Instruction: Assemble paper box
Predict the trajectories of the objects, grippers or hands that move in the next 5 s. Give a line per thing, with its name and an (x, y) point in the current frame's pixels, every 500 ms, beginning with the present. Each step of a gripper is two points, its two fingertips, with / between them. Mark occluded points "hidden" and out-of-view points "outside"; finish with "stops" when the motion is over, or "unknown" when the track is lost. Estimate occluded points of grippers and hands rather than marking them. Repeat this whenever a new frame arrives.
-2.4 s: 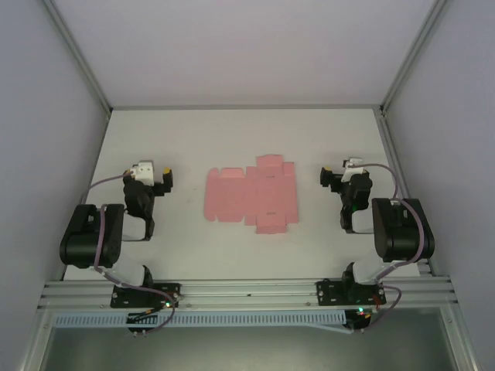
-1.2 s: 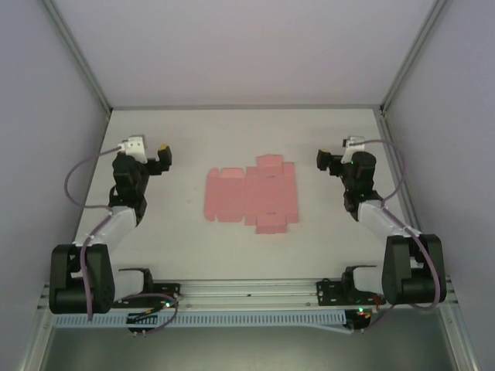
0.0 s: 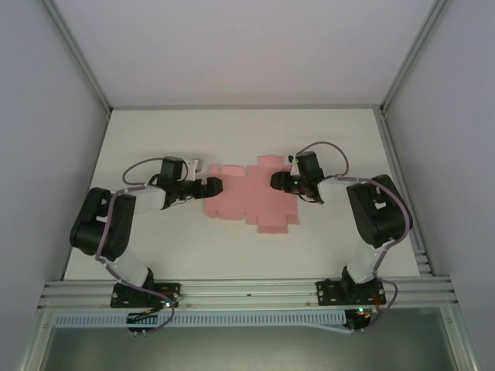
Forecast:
pink paper box: (254, 194) (257, 189) (252, 158) (251, 152) (249, 149) (246, 147) (245, 148) (247, 163) (249, 189) (250, 211) (249, 210)
robot's left gripper: (205, 188)/(223, 185) (225, 182)/(226, 182) (218, 156)/(218, 157) (211, 153)/(211, 153) (210, 153)/(210, 153) (207, 153)/(207, 153) (207, 154)/(207, 154) (182, 157)/(204, 155) (170, 170)/(196, 164) (181, 165)/(205, 161) (189, 165)/(213, 164)
robot's right gripper: (272, 179)/(283, 181) (272, 177)/(286, 180) (303, 150)/(320, 153) (296, 157)/(299, 156) (291, 162)/(292, 160) (291, 170)/(292, 169) (290, 164)/(292, 163) (286, 169)/(286, 169) (284, 186)/(284, 186) (271, 184)/(271, 184) (266, 178)/(266, 178)

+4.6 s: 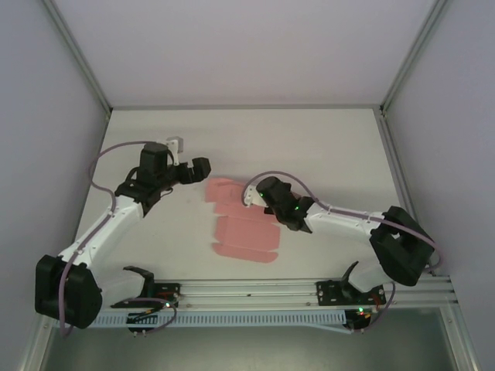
pink paper box: (251, 216) (248, 209) (252, 212) (251, 210) (242, 206) (238, 199) (236, 194) (236, 195) (238, 197) stops
robot's left gripper: (182, 164)/(206, 161) (190, 166)/(214, 165) (200, 171)/(224, 175) (204, 168)/(230, 174) (210, 160)/(235, 162) (196, 166)/(220, 166) (204, 174)/(215, 174) (211, 170)/(211, 170) (224, 175)/(224, 175) (239, 182)/(239, 182) (230, 177)/(238, 181)
robot's right gripper: (269, 185)/(269, 185) (266, 178)/(266, 178) (268, 181)/(268, 180) (271, 181)/(271, 181) (271, 181)/(271, 181) (276, 177)/(276, 177) (275, 177)/(275, 177) (275, 179)/(275, 178) stops

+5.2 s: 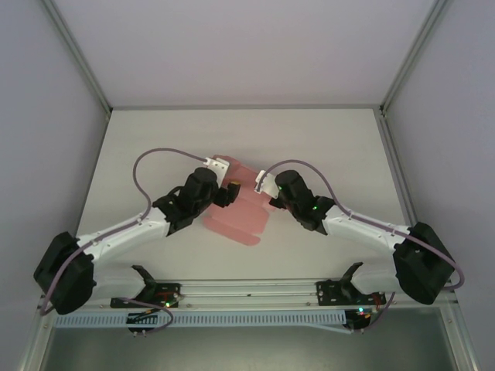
pink paper box: (239, 200) (240, 201) (240, 203) (241, 207) (244, 212) (251, 215) (256, 218) (258, 220) (257, 221) stops
robot's left gripper: (215, 173)/(235, 180) (161, 163)/(190, 159) (167, 159)/(192, 155) (205, 165)/(219, 171) (220, 175)/(228, 182) (222, 191)/(229, 196) (227, 194)/(236, 202) (229, 196)/(241, 207) (234, 200)/(242, 206) (236, 198)/(238, 200) (237, 190)/(238, 191)
robot's right gripper: (273, 178)/(273, 178) (272, 177)/(272, 177) (270, 179)/(270, 178) (269, 181)/(269, 181) (269, 181)/(269, 181) (271, 182)/(271, 182) (272, 185)/(272, 185) (273, 187)/(273, 187) (273, 190)/(273, 190) stops

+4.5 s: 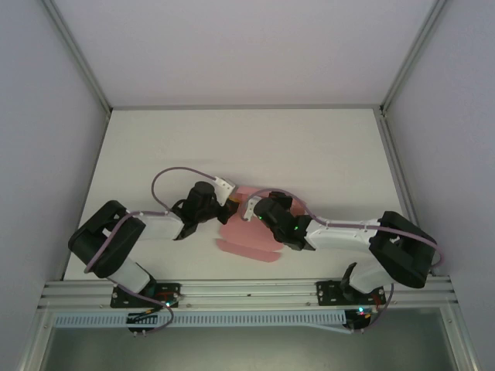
pink paper box: (257, 223) (254, 222) (250, 221) (247, 219) (249, 215) (249, 212) (248, 209) (246, 203) (241, 192) stops
robot's left gripper: (236, 198)/(238, 200) (237, 190)/(238, 191) (228, 189)/(236, 192) (229, 188)/(233, 189) (231, 186)/(232, 186) (230, 186)/(231, 187) (231, 187)/(231, 187) (220, 170)/(220, 170) (215, 166)/(215, 166) stops
robot's right gripper: (273, 193)/(273, 193) (273, 193)/(273, 193) (270, 193)/(271, 193) (267, 200)/(269, 192) (266, 177)/(290, 155) (261, 176)/(283, 157) (260, 183)/(282, 165) (280, 159)/(311, 146) (283, 167)/(311, 155) (266, 171)/(290, 156) (275, 166)/(302, 157)

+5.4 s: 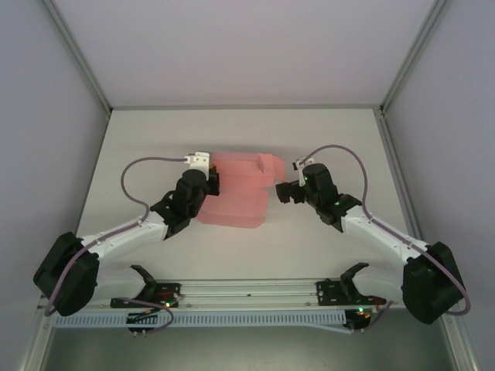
pink paper box: (236, 189) (236, 189) (235, 189) (230, 187) (225, 186) (225, 188) (223, 191) (221, 188) (223, 188) (229, 187) (235, 184)
robot's left gripper: (210, 164)/(210, 164) (212, 164)/(212, 164) (214, 165)/(214, 165) (210, 165)/(210, 165) (199, 166)/(199, 166) (203, 166)/(203, 166) (203, 167)/(203, 167) (200, 167)/(200, 167) (202, 167)/(202, 167) (205, 170)/(205, 170) (207, 169)/(207, 169)
robot's right gripper: (281, 182)/(307, 174) (274, 177)/(299, 168) (259, 173)/(283, 162) (259, 170)/(285, 160) (290, 159)/(318, 152) (274, 162)/(293, 155) (250, 179)/(264, 168) (251, 173)/(268, 162) (250, 176)/(263, 166) (240, 174)/(251, 166) (251, 158)/(252, 158)

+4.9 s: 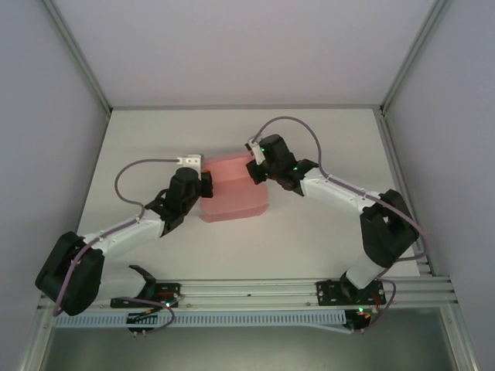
pink paper box: (233, 186) (237, 180) (232, 182) (228, 181) (234, 194) (240, 207) (237, 200) (234, 194) (230, 187) (242, 184) (251, 182)
robot's left gripper: (207, 170)/(207, 170) (210, 164)/(210, 164) (208, 165)/(208, 165) (218, 151)/(218, 151) (244, 181)/(244, 181) (253, 179)/(250, 193) (224, 121)/(247, 144) (167, 163)/(195, 158) (166, 165)/(194, 158) (163, 163)/(191, 155) (177, 157)/(204, 157)
robot's right gripper: (248, 163)/(250, 162) (257, 152)/(258, 151) (248, 165)/(267, 156) (274, 145)/(301, 143) (303, 175)/(331, 178) (305, 179)/(333, 182) (283, 180)/(307, 177) (241, 186)/(258, 176) (250, 184)/(251, 184) (271, 192)/(271, 192) (264, 188)/(276, 189)

